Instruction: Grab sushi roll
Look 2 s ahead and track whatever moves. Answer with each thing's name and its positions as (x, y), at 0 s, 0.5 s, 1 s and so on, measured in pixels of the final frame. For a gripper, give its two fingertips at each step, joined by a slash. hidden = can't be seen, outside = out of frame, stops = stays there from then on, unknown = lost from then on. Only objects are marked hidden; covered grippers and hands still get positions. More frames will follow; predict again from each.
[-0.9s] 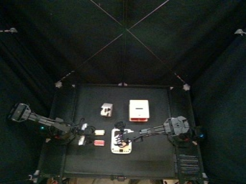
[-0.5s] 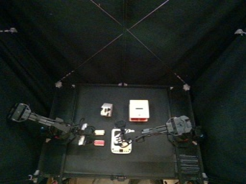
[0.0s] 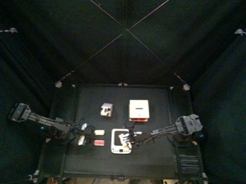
robot's right gripper: (124, 139)/(132, 137) (122, 140)/(130, 138) (120, 141)/(128, 139) stops

